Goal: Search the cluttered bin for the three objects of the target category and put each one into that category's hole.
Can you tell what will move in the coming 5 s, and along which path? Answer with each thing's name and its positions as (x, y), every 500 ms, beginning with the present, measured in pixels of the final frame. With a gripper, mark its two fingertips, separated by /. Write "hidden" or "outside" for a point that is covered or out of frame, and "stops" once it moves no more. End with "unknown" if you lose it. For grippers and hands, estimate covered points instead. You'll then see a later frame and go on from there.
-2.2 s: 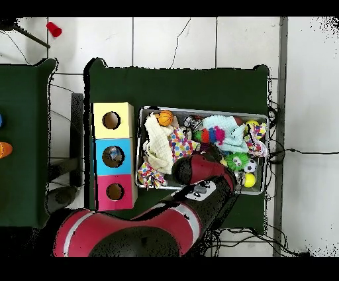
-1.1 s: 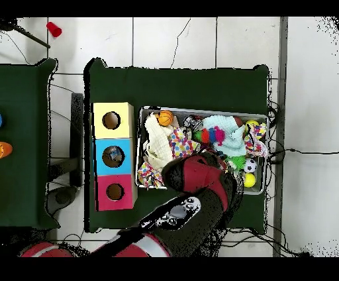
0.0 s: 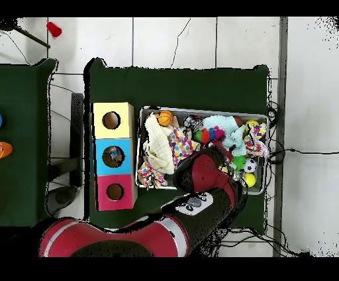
light blue cloth: (227, 133) (226, 133) (225, 133) (224, 131) (217, 133) (204, 135) (196, 138) (181, 151) (172, 161) stops
polka-dot cloth: (256, 140) (255, 140) (253, 141) (251, 143) (247, 143) (239, 141) stops
cream cloth: (159, 144) (159, 144) (159, 144) (159, 144) (158, 144) (157, 143) (156, 142) (153, 142) (151, 142) stops
polka-dot cloth: (183, 144) (183, 144) (183, 144) (183, 144) (180, 145) (175, 145) (172, 146) (165, 150) (160, 153) stops
multicoloured spiky caterpillar toy: (209, 135) (209, 135) (210, 136) (210, 136) (205, 137) (198, 138) (191, 139) (190, 138) (190, 135) stops
gripper: (228, 137)/(236, 144) (232, 136)/(240, 142) (237, 143)/(242, 148) (239, 145)/(239, 145) (216, 149)/(216, 149) (199, 151)/(199, 152) (187, 150)/(187, 150) (167, 165)/(167, 165) (147, 175)/(147, 175) (159, 171)/(162, 176) (164, 166)/(168, 175)

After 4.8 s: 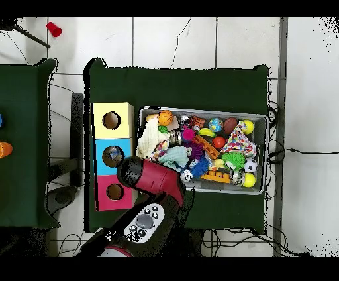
gripper: (163, 168)/(168, 177) (174, 158)/(178, 169) (181, 155)/(185, 166) (188, 155)/(193, 165) (201, 163)/(206, 172) (210, 168)/(215, 178) (213, 166)/(217, 175) (212, 171)/(216, 181) (211, 169)/(215, 180) (209, 164)/(212, 175) (219, 172)/(222, 183)

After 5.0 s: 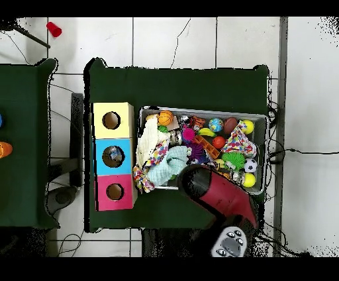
gripper: (217, 170)/(220, 181) (220, 172)/(225, 182) (209, 161)/(217, 168) (201, 157)/(210, 162) (198, 160)/(207, 164) (194, 162)/(203, 165) (198, 162)/(207, 165) (202, 161)/(212, 164) (203, 157)/(212, 161) (205, 157)/(215, 160) (208, 160)/(218, 163)

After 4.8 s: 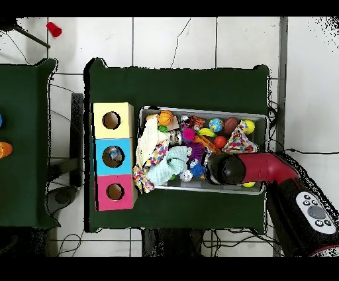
gripper: (207, 158)/(216, 161) (207, 160)/(217, 163) (205, 158)/(215, 160) (207, 155)/(217, 158) (211, 152)/(220, 154) (213, 151)/(223, 154) (216, 152)/(226, 154) (217, 152)/(227, 154) (216, 152)/(225, 154) (213, 149)/(223, 151) (214, 149)/(221, 150)

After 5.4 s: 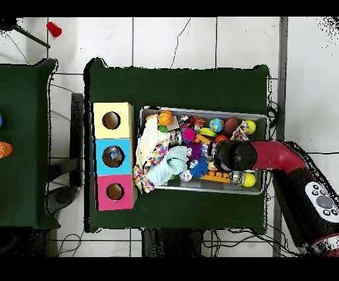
gripper: (217, 148)/(217, 148) (221, 145)/(221, 145) (227, 137)/(227, 137) (216, 133)/(226, 135) (214, 137)/(225, 139) (213, 150)/(223, 152) (217, 154)/(226, 158) (219, 153)/(228, 157) (217, 151)/(225, 156) (208, 146)/(215, 151) (199, 141)/(205, 145)

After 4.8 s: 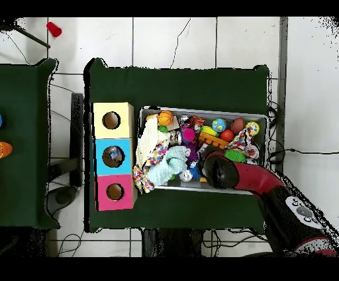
gripper: (200, 141)/(207, 146) (197, 141)/(197, 141) (196, 145)/(196, 145) (203, 160)/(203, 160) (215, 161)/(224, 166) (217, 154)/(226, 159) (216, 142)/(224, 150) (220, 132)/(227, 140) (211, 142)/(218, 150) (201, 147)/(206, 156) (197, 153)/(202, 162)

